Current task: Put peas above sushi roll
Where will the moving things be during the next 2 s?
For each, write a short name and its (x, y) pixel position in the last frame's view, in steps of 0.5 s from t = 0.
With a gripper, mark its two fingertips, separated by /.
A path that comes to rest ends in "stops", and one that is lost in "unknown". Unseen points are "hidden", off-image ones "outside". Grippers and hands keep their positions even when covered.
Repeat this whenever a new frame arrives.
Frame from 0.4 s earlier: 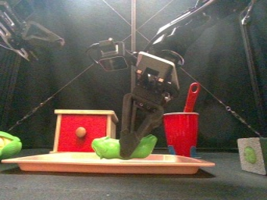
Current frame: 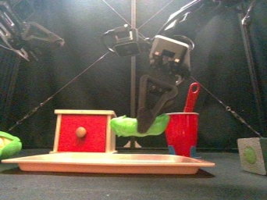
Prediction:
green toy pea pod: (140, 126) (189, 111) (202, 127) (215, 143) (222, 152)
right gripper: (141, 133)/(142, 130) (195, 117)/(191, 115) (210, 132)/(203, 130) (225, 147)/(216, 144) (234, 156)/(223, 153)

